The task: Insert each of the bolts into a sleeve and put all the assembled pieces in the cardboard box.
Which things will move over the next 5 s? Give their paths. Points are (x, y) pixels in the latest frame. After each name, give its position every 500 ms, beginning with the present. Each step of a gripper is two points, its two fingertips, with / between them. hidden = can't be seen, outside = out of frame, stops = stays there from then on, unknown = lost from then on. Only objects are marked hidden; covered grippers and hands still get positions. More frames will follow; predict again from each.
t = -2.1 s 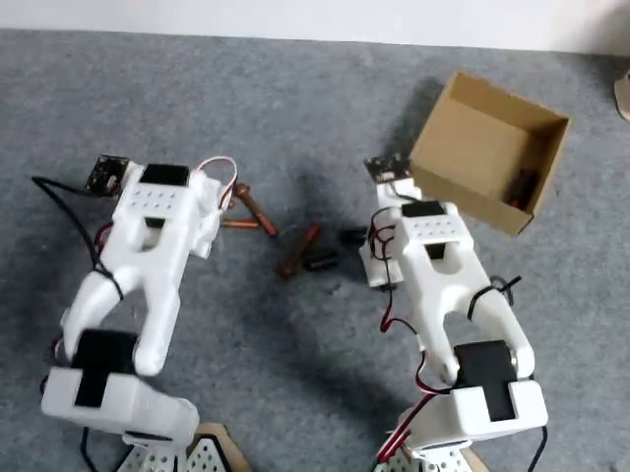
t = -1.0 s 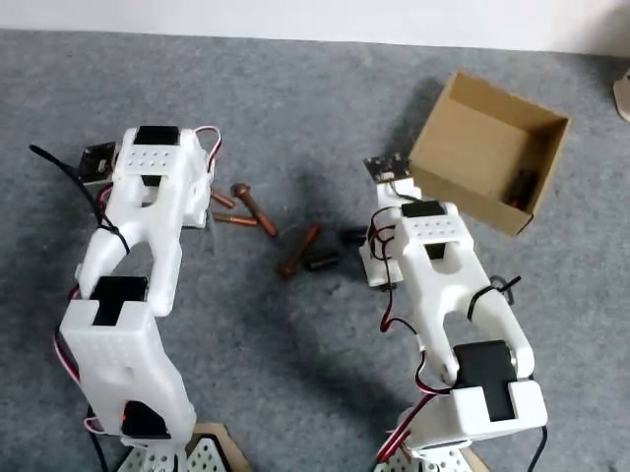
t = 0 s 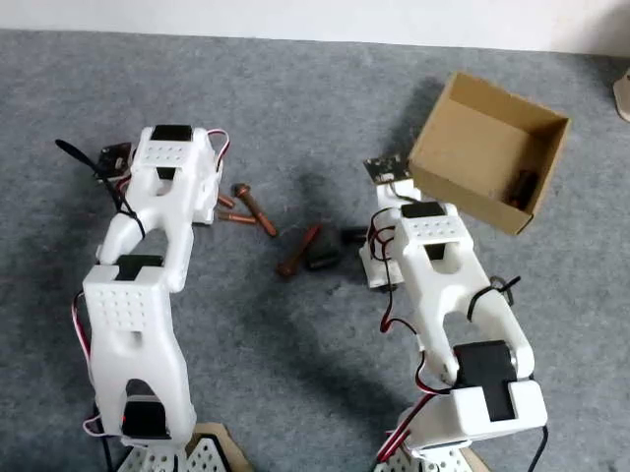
copper bolt: (223, 214) (219, 236) (217, 222) (216, 209) (219, 198) (227, 190) (240, 163) (252, 136) (270, 141) (290, 154) (304, 163)
black sleeve: hidden hidden hidden hidden (369, 144) (364, 127) (369, 156) (373, 185) (371, 198) (367, 206) (365, 211)
left gripper: (202, 219)/(209, 203) (200, 239)/(205, 225) (201, 220)/(209, 209) (203, 200)/(213, 193) (208, 185)/(220, 180) (218, 176)/(230, 172) (230, 148)/(244, 144) (243, 120)/(257, 117) (261, 123)/(276, 120) (281, 133)/(296, 131) (295, 142)/(310, 141)
right gripper: (384, 254)/(404, 250) (381, 239)/(401, 235) (374, 207)/(394, 203) (367, 175)/(387, 171) (360, 148)/(381, 144) (353, 130)/(375, 127) (357, 158)/(380, 155) (361, 186)/(385, 184) (360, 198)/(383, 196) (356, 206)/(379, 204) (354, 211)/(377, 208)

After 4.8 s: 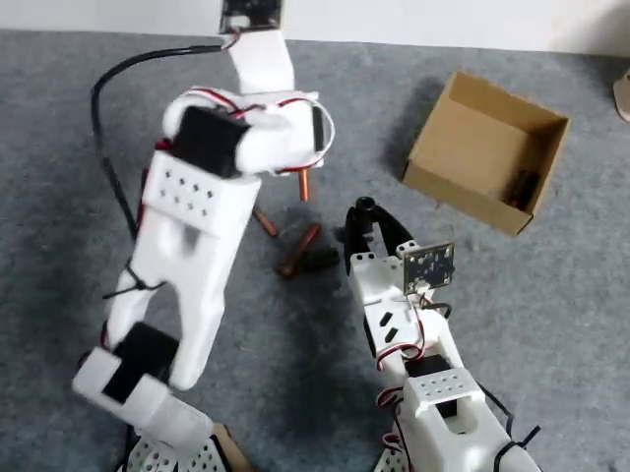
copper bolt: (301, 161) (307, 165) (326, 144) (356, 166) (354, 178) (357, 177) (359, 175) (359, 171) (357, 160) (352, 153) (349, 159)
black sleeve: (365, 211) (365, 211) (351, 214) stops
left gripper: (292, 140)/(308, 138) (299, 147)/(314, 146) (319, 124)/(336, 127) (351, 147)/(369, 153) (349, 161)/(367, 165) (353, 159)/(370, 165) (355, 157)/(372, 162) (355, 152)/(373, 158) (354, 141)/(372, 147) (348, 134)/(365, 139) (344, 139)/(362, 144)
right gripper: (354, 211)/(377, 208) (354, 211)/(377, 208) (340, 215)/(362, 211) stops

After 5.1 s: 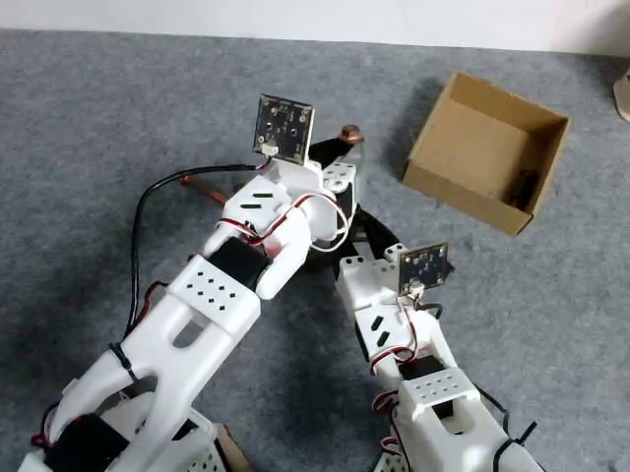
copper bolt: (348, 160) (349, 167) (349, 188) (347, 209) (348, 216) (363, 231) (387, 221) (412, 193) (446, 165) (486, 144) (505, 137)
black sleeve: (351, 214) (351, 215) (349, 215) hidden (350, 217) (364, 230) (388, 221) (412, 192) (446, 164) (487, 142) (506, 134)
left gripper: (344, 141)/(361, 145) (344, 148)/(361, 153) (343, 172)/(360, 177) (340, 196)/(358, 201) (325, 201)/(373, 216) (302, 204)/(374, 221) (277, 210)/(356, 226) (250, 220)/(339, 240) (234, 225)/(328, 249) stops
right gripper: (340, 215)/(361, 211) (339, 216)/(361, 212) (338, 219)/(360, 215) (336, 222)/(359, 218) (338, 220)/(360, 217) (353, 231)/(375, 228) (376, 221)/(399, 221) (401, 193)/(423, 195) (434, 165)/(457, 168) (476, 143)/(497, 148) (497, 140)/(517, 147)

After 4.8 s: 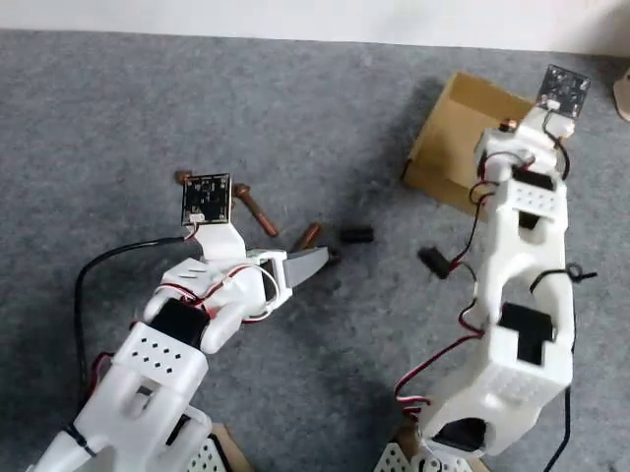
copper bolt: (505, 137) hidden hidden hidden hidden hidden hidden (505, 176) stops
black sleeve: (506, 134) hidden hidden hidden hidden hidden (512, 168) stops
left gripper: (234, 225)/(328, 249) (234, 225)/(328, 249) (234, 225)/(328, 249) (234, 225)/(328, 249) (234, 225)/(328, 249) (234, 225)/(328, 249) (234, 225)/(328, 249) (234, 225)/(328, 249) (202, 228)/(296, 242) (122, 234)/(215, 226) (32, 267)/(118, 235)
right gripper: (495, 135)/(516, 141) (499, 149)/(519, 155) (502, 160)/(522, 167) (498, 159)/(527, 168) (494, 145)/(530, 155) (478, 137)/(515, 139) (441, 160)/(474, 145) (420, 183)/(441, 156) (394, 209)/(405, 177) (363, 229)/(371, 196) (351, 248)/(357, 215)

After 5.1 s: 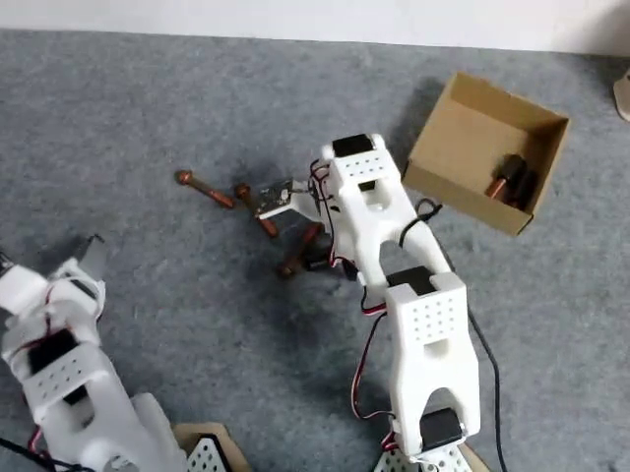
left gripper: (14, 274)/(98, 237) (0, 292)/(42, 239) (0, 294)/(45, 245) (0, 294)/(57, 242) (0, 294)/(57, 242) (0, 294)/(57, 242) (0, 294)/(57, 242) (32, 284)/(105, 245) (78, 264)/(163, 242) (119, 246)/(171, 231) (135, 228)/(163, 210)
right gripper: (349, 252)/(355, 218) (349, 252)/(355, 218) (348, 245)/(355, 212) (352, 230)/(359, 199) (349, 231)/(356, 200) (361, 237)/(368, 207) (360, 245)/(366, 218) (365, 241)/(374, 220) (375, 228)/(387, 213) (383, 211)/(398, 199) (383, 199)/(399, 188)

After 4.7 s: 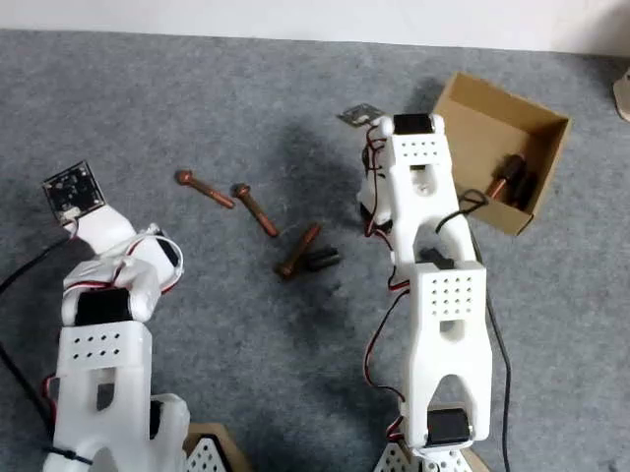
copper bolt: (205, 189) (205, 189) (205, 189) (205, 189) (205, 189) (205, 189) (204, 188) (198, 193) (196, 200) (199, 198) (207, 175)
left gripper: (128, 243)/(157, 226) (139, 218)/(167, 199) (150, 196)/(177, 177) (161, 192)/(188, 173) (176, 193)/(199, 173) (182, 191)/(203, 172) (184, 190)/(200, 175) (182, 194)/(193, 182) (182, 199)/(190, 188) (184, 193)/(194, 184) (194, 167)/(205, 159)
right gripper: (383, 206)/(399, 195) (383, 194)/(400, 184) (383, 181)/(401, 172) (385, 168)/(403, 161) (388, 170)/(408, 163) (390, 184)/(409, 177) (389, 188)/(408, 181) (389, 186)/(408, 178) (386, 197)/(406, 189) (377, 226)/(397, 216) (365, 233)/(384, 223)

